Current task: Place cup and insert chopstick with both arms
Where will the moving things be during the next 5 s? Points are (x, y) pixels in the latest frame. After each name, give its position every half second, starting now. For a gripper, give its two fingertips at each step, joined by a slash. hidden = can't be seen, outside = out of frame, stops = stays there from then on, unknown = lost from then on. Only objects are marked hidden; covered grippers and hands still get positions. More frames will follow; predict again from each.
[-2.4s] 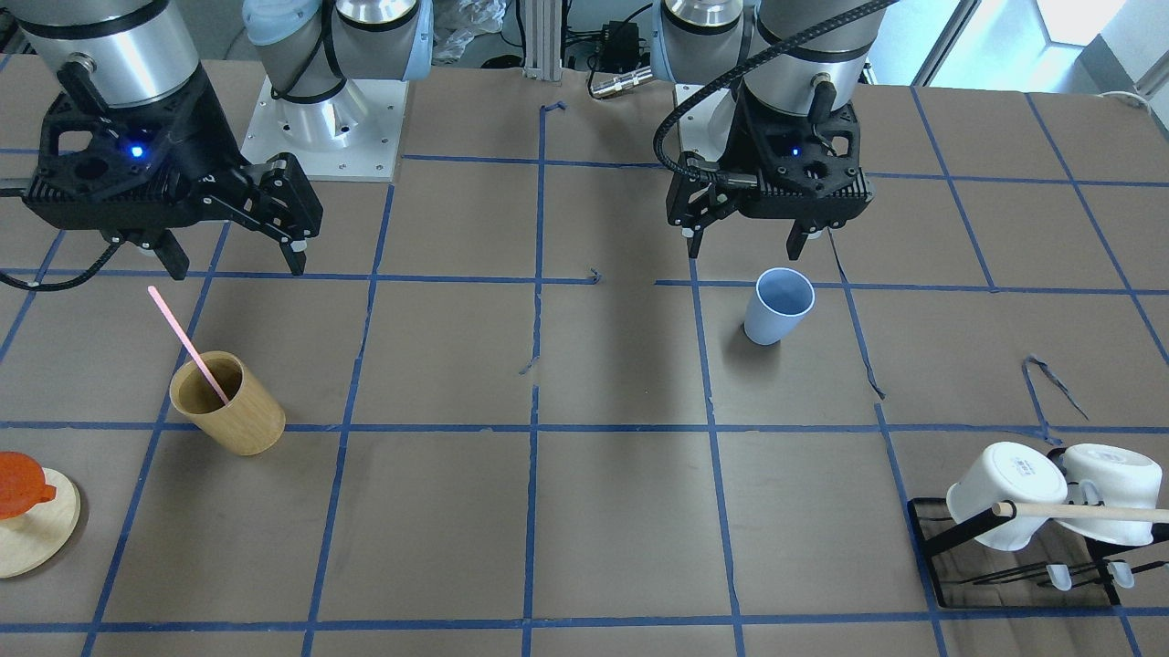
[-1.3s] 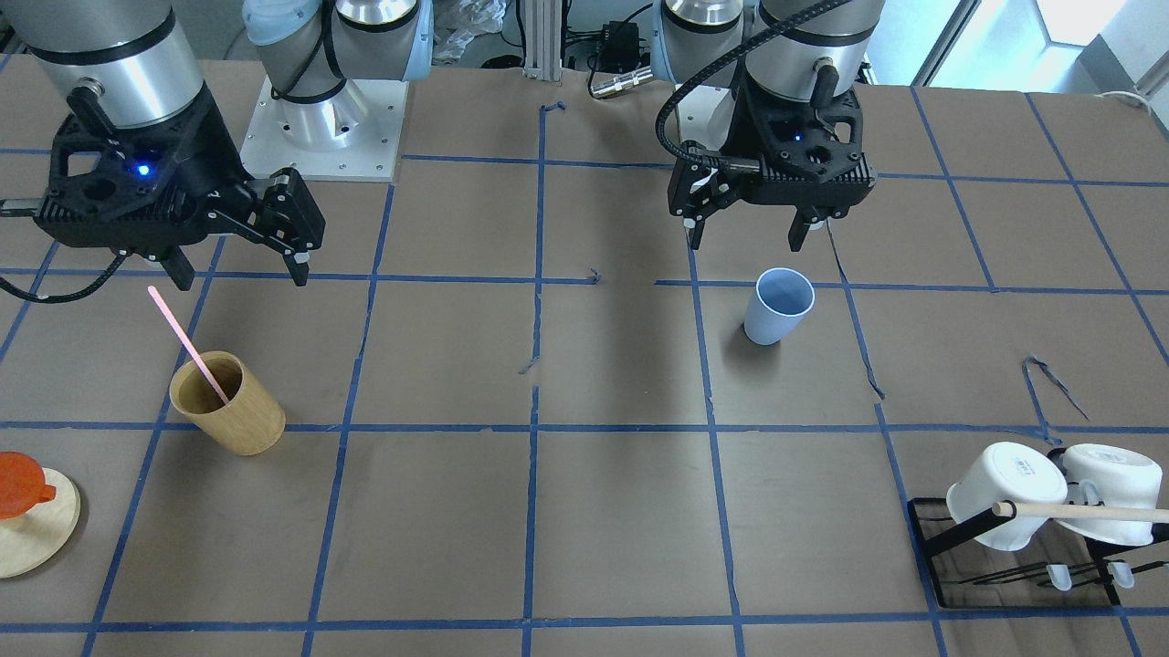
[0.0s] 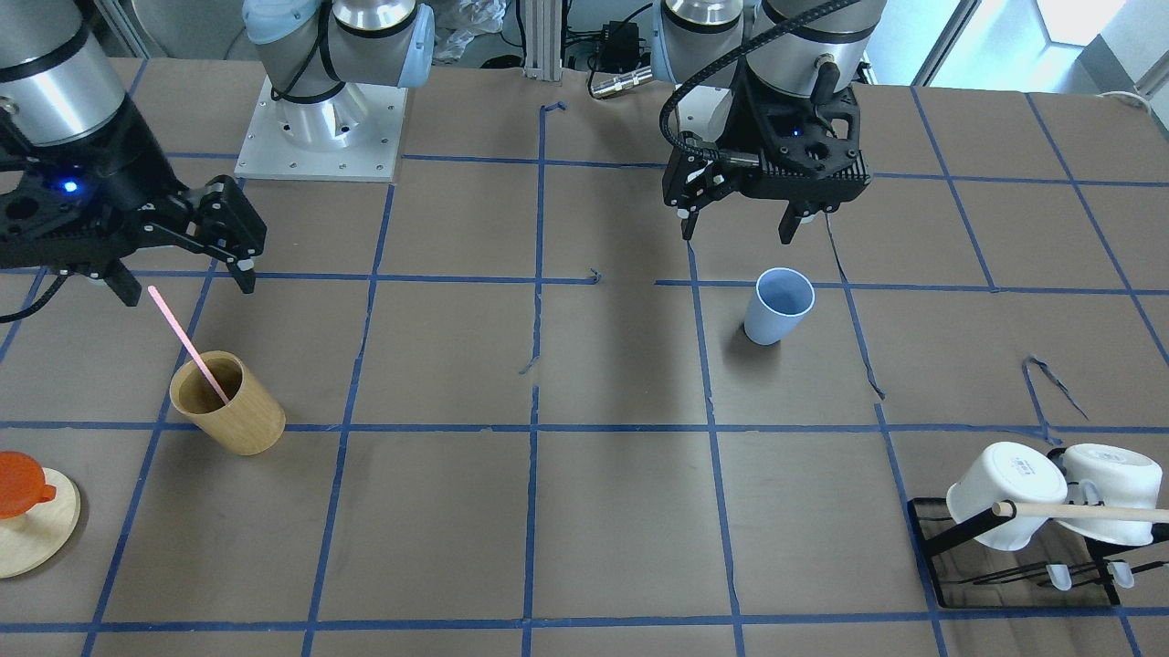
light blue cup: (778, 307) (778, 307) (778, 307) (775, 309) (761, 321) (725, 354) (686, 390) (595, 466) (547, 505) (531, 523) (514, 541)
pink chopstick: (199, 360) (199, 360) (199, 360) (199, 360) (199, 360) (199, 360) (199, 359) (196, 353) (186, 344) (161, 317) (136, 291)
robot's left gripper: (778, 239)/(689, 236) (790, 257)/(709, 258) (795, 267)/(730, 271) (784, 273)/(732, 277) (762, 284)/(754, 285) (749, 308)/(746, 308) (667, 358)/(664, 359) (573, 437)/(570, 438) (520, 482)/(517, 484) (504, 494)/(502, 495) (507, 503)/(480, 517)
robot's right gripper: (247, 288)/(141, 299) (192, 298)/(92, 327) (201, 297)/(112, 328) (216, 289)/(138, 317) (216, 292)/(143, 321) (213, 297)/(146, 325) (201, 311)/(157, 329) (187, 319)/(168, 327) (174, 324)/(166, 326) (137, 313)/(129, 316) (81, 236)/(72, 240)

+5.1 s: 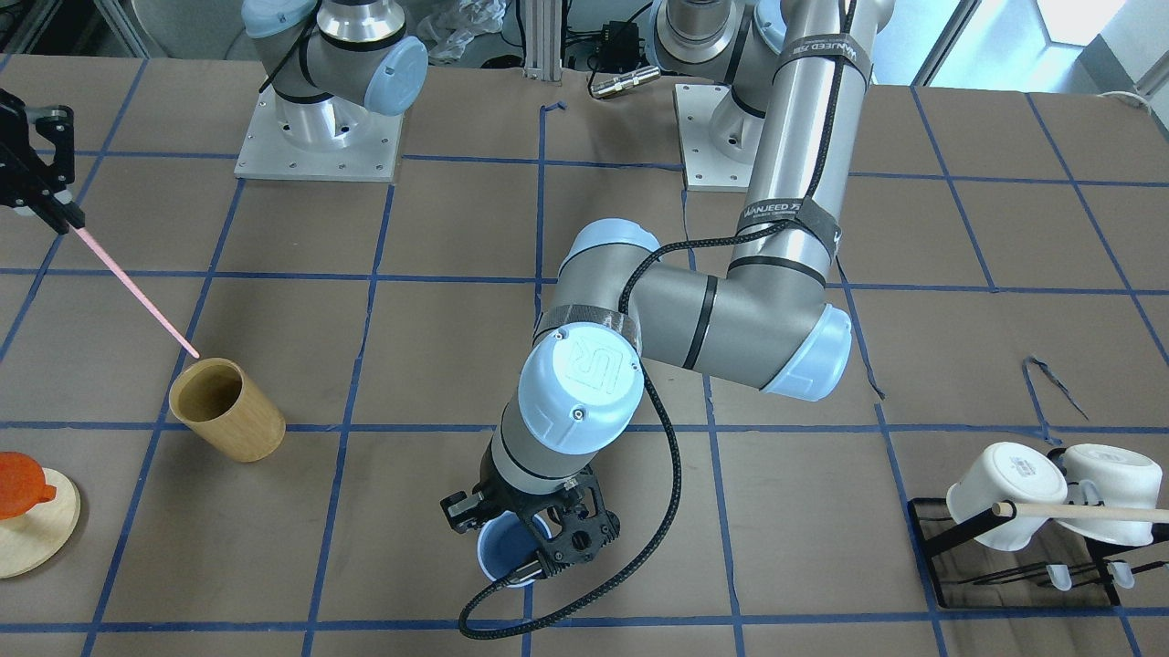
pink chopstick: (132, 287) (199, 362) (267, 436) (351, 443) (429, 452) (497, 466) (509, 479) (514, 489) (510, 489) stops
robot's left gripper: (512, 503)/(476, 521) (563, 504)/(482, 535) (657, 459)/(561, 461) (758, 348)/(658, 334) (832, 276)/(738, 257) (846, 257)/(753, 244) (843, 249)/(751, 237) (836, 242)/(746, 230) stops
robot's right gripper: (79, 225)/(70, 228) (97, 266)/(88, 269) (226, 381)/(216, 383) (318, 404)/(309, 405) (436, 395)/(427, 394) (496, 423)/(488, 423) (505, 445)/(497, 444) (513, 447)/(501, 446) (523, 456)/(481, 454) (382, 396)/(327, 399) (329, 232)/(262, 240)

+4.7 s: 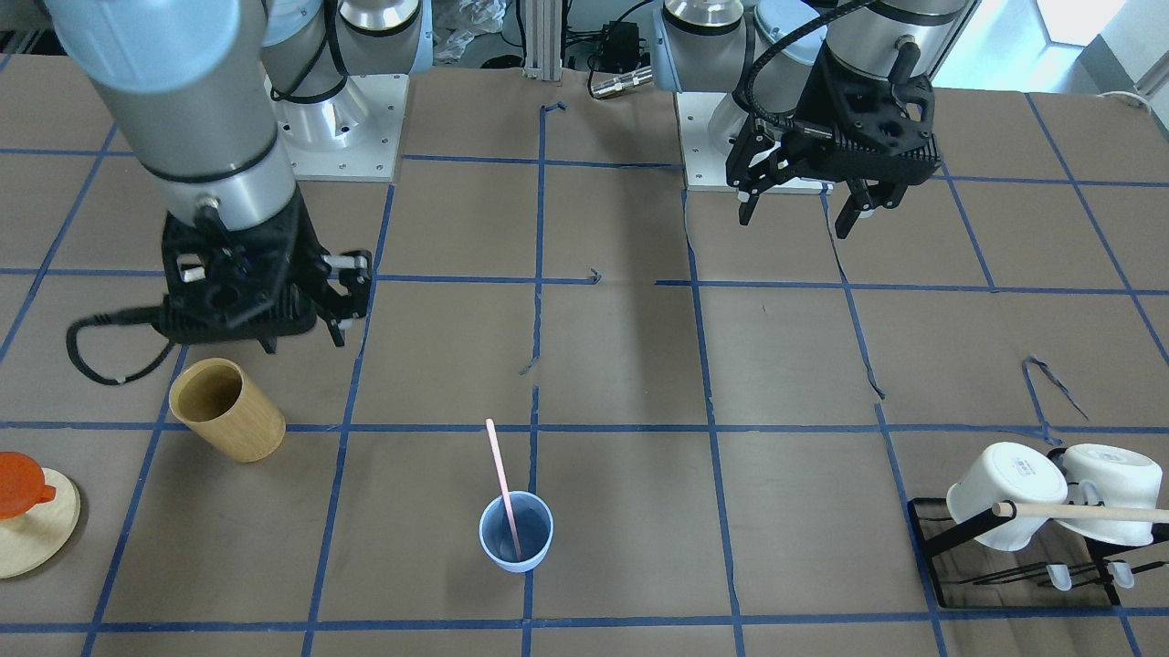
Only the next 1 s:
robot's right gripper: (340, 340)/(282, 346) (342, 213)/(264, 224) (346, 216)/(249, 231)

